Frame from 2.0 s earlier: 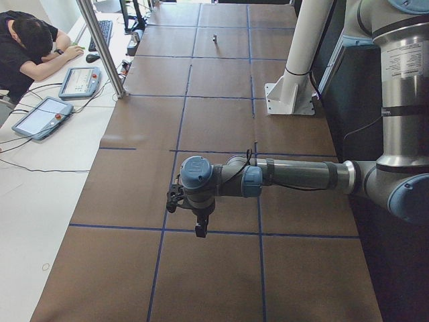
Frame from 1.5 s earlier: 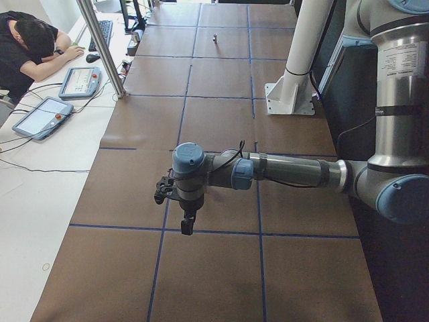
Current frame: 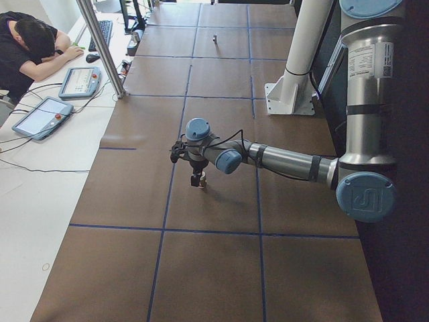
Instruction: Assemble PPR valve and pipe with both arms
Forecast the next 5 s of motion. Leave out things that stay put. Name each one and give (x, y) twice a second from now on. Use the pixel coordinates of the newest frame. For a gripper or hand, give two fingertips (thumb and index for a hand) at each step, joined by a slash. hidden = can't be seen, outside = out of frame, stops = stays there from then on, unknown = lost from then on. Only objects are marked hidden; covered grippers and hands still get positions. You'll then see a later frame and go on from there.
white and brass PPR valve: (202, 179) (202, 179) (202, 179) (202, 178) (201, 177) (200, 172) (200, 143) (199, 115) (201, 95) (208, 93) (215, 91)
robot's left gripper: (198, 185)/(203, 167) (202, 185)/(206, 168) (201, 185)/(206, 169) (200, 186)/(205, 170) (200, 184)/(204, 173) (198, 175)/(201, 167) (188, 148)/(190, 141) (192, 116)/(194, 110) (203, 93)/(204, 88) (213, 90)/(214, 85) (215, 91)/(216, 86)

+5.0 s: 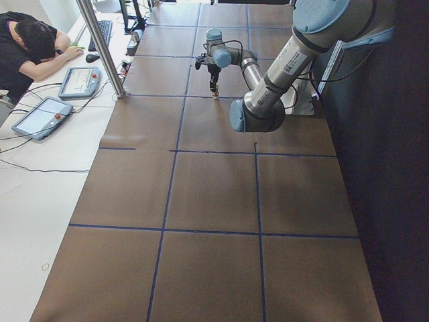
robot's left gripper: (215, 91)/(216, 86) (214, 91)/(216, 85) (211, 88)/(214, 78) (203, 101)/(207, 89) (183, 136)/(192, 122) (187, 195)/(195, 175) (208, 221)/(212, 197) stops
robot's right gripper: (212, 4)/outside (212, 4)/outside (212, 4)/outside (212, 4)/outside (211, 5)/outside (209, 7)/(205, 2) (208, 16)/(204, 11) (213, 28)/(210, 22) (216, 34)/(212, 28) (217, 36)/(213, 31) (217, 37)/(214, 33)

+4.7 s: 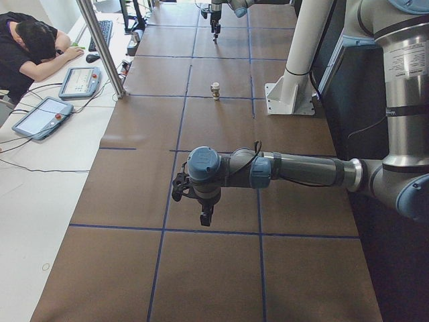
small metal pipe fitting: (214, 38) (214, 38) (211, 40) (207, 42) (202, 44) (207, 58) (211, 72) (213, 76) (215, 79) stops
robot's right gripper: (217, 37)/(214, 32) (217, 37)/(214, 34) (216, 36)/(215, 34) (211, 31)/(210, 29) (204, 41)/(203, 39) (209, 58)/(209, 55) (213, 73)/(213, 70) (215, 77)/(216, 74) (217, 78)/(218, 75) stops

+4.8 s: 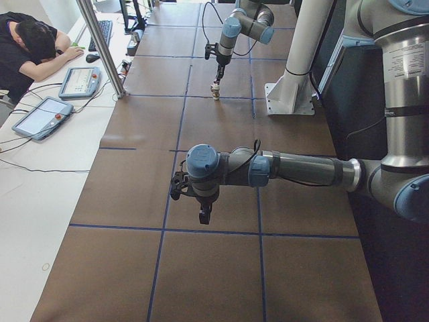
hand on the right: (76, 46)/(84, 49) (76, 46)/(84, 49) (68, 42)/(76, 45) (45, 33)/(53, 35) (22, 23)/(30, 24) (17, 24)/(25, 21) (13, 25)/(21, 17) (9, 26)/(18, 15) stops

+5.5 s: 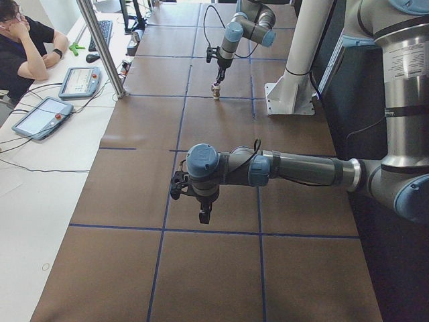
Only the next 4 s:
robot's right gripper: (219, 82)/(219, 79) (219, 83)/(219, 80) (219, 84)/(219, 79) (218, 85)/(219, 73) (205, 71)/(205, 60) (189, 41)/(187, 32) (197, 15)/(193, 9) (210, 4)/outside (215, 4)/outside

